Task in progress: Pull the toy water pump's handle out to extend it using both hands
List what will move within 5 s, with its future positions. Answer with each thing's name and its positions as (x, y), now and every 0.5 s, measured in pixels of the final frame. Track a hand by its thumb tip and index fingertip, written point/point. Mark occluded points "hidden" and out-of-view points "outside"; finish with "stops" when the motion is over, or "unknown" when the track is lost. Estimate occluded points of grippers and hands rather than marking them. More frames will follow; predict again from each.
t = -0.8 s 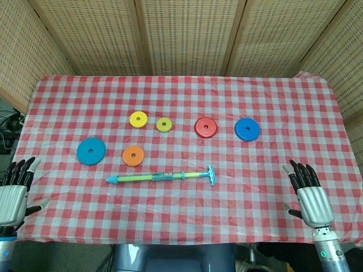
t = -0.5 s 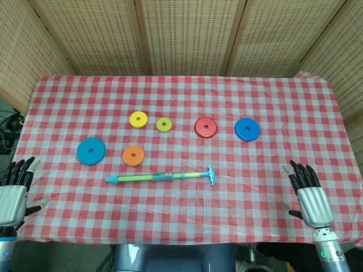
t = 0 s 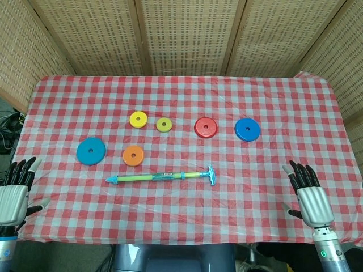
green and blue toy water pump: (162, 177) (162, 177) (162, 177) (162, 177) (162, 177) (162, 177) (162, 178) (163, 176) (172, 162) (180, 142) (183, 135)
left robot hand: (49, 199)/(40, 159) (48, 197)/(39, 158) (48, 197)/(39, 157) (47, 195)/(37, 155) (46, 195)/(36, 154) (45, 194)/(33, 153) (45, 194)/(34, 153) (46, 193)/(36, 153) (55, 184)/(48, 150) (74, 160)/(73, 136) (108, 143)/(110, 124)
right robot hand: (282, 204)/(284, 165) (267, 189)/(268, 152) (234, 179)/(231, 152) (211, 180)/(208, 164) (205, 180)/(203, 168) (205, 179)/(202, 169) (204, 179)/(202, 169) (206, 176)/(204, 167) (215, 160)/(214, 151) (224, 144)/(223, 135) (229, 137)/(228, 127)

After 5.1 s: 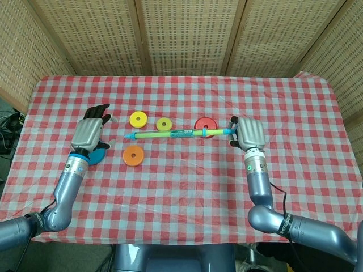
green and blue toy water pump: (183, 134) (185, 134) (188, 135) (188, 136) (189, 138) (189, 140) (189, 141) (189, 145) (189, 158) stops
left robot hand: (115, 141)/(117, 121) (130, 142)/(133, 125) (136, 142)/(139, 128) (139, 142)/(141, 133) (139, 145)/(141, 135) (123, 150)/(126, 140) (110, 155)/(113, 144) (108, 158)/(110, 142) (110, 162)/(113, 129) (97, 165)/(97, 131) (68, 183)/(63, 144)
right robot hand: (230, 136)/(229, 126) (233, 137)/(233, 127) (235, 139)/(235, 129) (236, 140)/(236, 129) (238, 141)/(238, 130) (252, 141)/(252, 130) (265, 141)/(265, 130) (268, 146)/(269, 131) (266, 159)/(272, 125) (272, 165)/(278, 129) (292, 185)/(299, 146)

